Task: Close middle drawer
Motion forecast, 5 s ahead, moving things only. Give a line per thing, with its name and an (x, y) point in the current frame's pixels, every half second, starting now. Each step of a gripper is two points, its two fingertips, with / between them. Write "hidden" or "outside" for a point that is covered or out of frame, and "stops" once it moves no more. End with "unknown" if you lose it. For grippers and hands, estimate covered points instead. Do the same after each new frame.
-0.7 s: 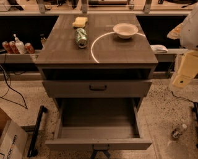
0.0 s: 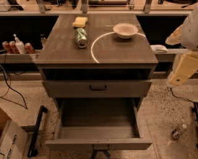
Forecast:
robot gripper: (166, 42)/(169, 85) (157, 65)/(159, 94) (148, 89)/(150, 103) (142, 106)/(143, 111) (141, 110)/(143, 114) (139, 125)/(139, 129) (136, 140)/(136, 144) (134, 140)/(134, 145) (127, 142)/(127, 145) (122, 144)/(123, 147) (121, 146)/(121, 150)

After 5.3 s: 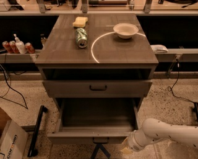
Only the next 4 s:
gray drawer with black handle: (99, 120) (99, 120) (99, 117) (99, 115) (99, 113) (99, 111) (99, 108) (99, 106) (98, 106)
robot gripper: (120, 147)/(121, 151) (119, 144)/(120, 148) (117, 136)/(118, 139) (116, 130)/(116, 132) (116, 127)/(117, 130) (114, 124)/(114, 127) (113, 119)/(114, 122) (114, 114)/(113, 120) (115, 111)/(111, 125)

